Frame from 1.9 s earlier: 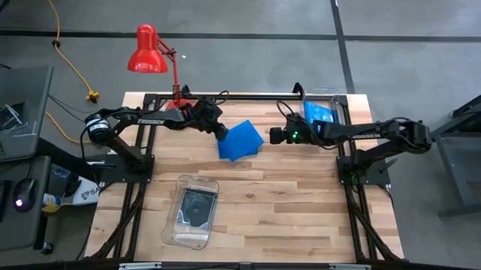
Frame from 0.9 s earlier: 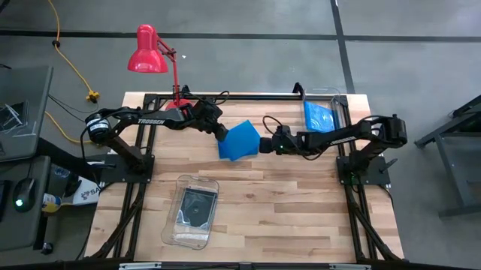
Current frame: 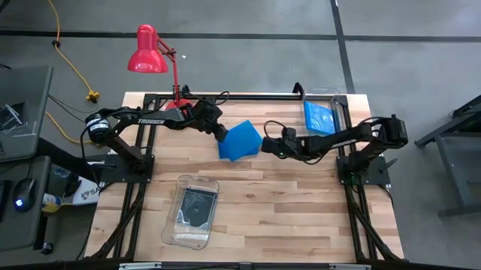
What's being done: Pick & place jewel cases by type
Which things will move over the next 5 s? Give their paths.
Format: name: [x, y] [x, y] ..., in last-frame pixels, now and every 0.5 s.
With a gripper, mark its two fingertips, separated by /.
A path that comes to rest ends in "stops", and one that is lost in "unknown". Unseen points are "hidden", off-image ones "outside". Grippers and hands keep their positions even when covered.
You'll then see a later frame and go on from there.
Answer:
robot's left gripper: [225, 128]/[228, 131] [223, 129]/[227, 132] [223, 129]/[226, 132] [223, 129]/[226, 133] [223, 129]/[226, 133] [223, 130]/[226, 133] [225, 140]/[228, 143] [225, 140]/[228, 144] [227, 145]/[229, 149] stops
robot's right gripper: [266, 143]/[274, 145] [266, 144]/[274, 146] [260, 145]/[268, 148] [259, 140]/[266, 144] [254, 141]/[261, 144] [254, 137]/[260, 141] [254, 137]/[260, 141] [254, 135]/[260, 139] [256, 134]/[262, 138] [259, 136]/[262, 138] [260, 138]/[261, 138]

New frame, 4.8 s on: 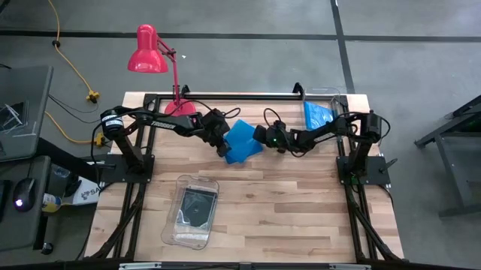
blue jewel case: [242, 141] [240, 143] [238, 146] [239, 148] [240, 148] [242, 148] [243, 148] stops
robot's left gripper: [228, 149]/[230, 152] [228, 144]/[231, 148] [229, 120]/[231, 123] [217, 123]/[220, 127] [220, 130]/[223, 134] [225, 143]/[227, 147] [227, 143]/[229, 146] [227, 143]/[229, 147] [229, 142]/[231, 146] [230, 144]/[232, 148] [231, 151]/[233, 155]

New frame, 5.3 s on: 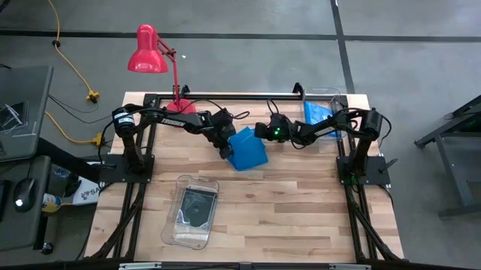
blue jewel case: [247, 151] [245, 149] [242, 151] [241, 152] [240, 151] [243, 144] [250, 131] [260, 115] [266, 108] [268, 100] [271, 92]
robot's left gripper: [231, 152]/[233, 155] [230, 145]/[232, 149] [228, 141]/[230, 144] [226, 132]/[229, 136] [222, 133]/[224, 136] stops
robot's right gripper: [254, 134]/[254, 134] [252, 133]/[253, 133] [252, 133]/[252, 133] [251, 137]/[251, 137] [249, 135]/[249, 135] [250, 126]/[250, 126] [259, 113]/[260, 113] [277, 102]/[277, 101] [288, 98]/[288, 98] [297, 91]/[297, 91] [301, 84]/[301, 84]

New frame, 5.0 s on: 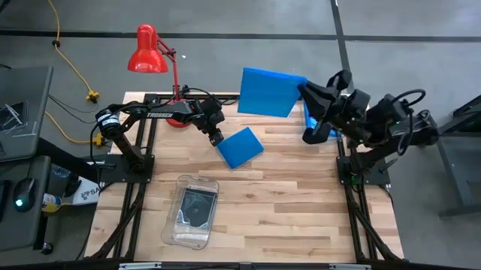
blue jewel case: [271, 92] [283, 136] [295, 179] [285, 165] [268, 138] [277, 93] [293, 94] [297, 102] [305, 105] [309, 108] [311, 112]
robot's right gripper: [301, 84]/[301, 84] [311, 79]/[311, 78] [324, 143]/[324, 142] [360, 187]/[359, 187] [297, 130]/[297, 129] [295, 72]/[295, 71] [302, 84]/[303, 84] [300, 96]/[301, 96] [306, 96]/[306, 96] [304, 102]/[304, 101] [298, 112]/[299, 112]

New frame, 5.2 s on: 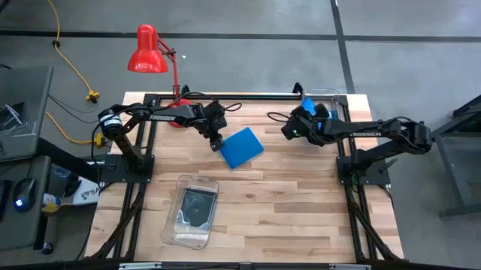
blue jewel case: [311, 114] [311, 117] [311, 116] [313, 117] [315, 118] [316, 120] stops
robot's right gripper: [297, 113]/[298, 113] [293, 118]/[294, 118] [288, 120]/[289, 119] [291, 122]/[292, 121] [290, 123]/[291, 123] [289, 116]/[289, 116] [289, 107]/[290, 106] [280, 128]/[282, 127] [289, 130]/[289, 130] [293, 134]/[293, 134] [291, 120]/[291, 120]

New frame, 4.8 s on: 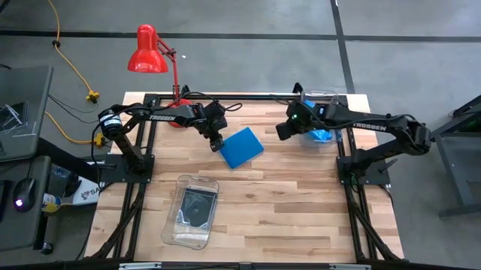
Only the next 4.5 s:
robot's right gripper: [288, 129]/[288, 129] [293, 112]/[293, 112] [290, 120]/[290, 120] [295, 125]/[295, 125] [298, 116]/[298, 116] [296, 117]/[296, 117] [302, 125]/[302, 125] [294, 123]/[294, 123] [274, 117]/[274, 117] [268, 135]/[268, 135]

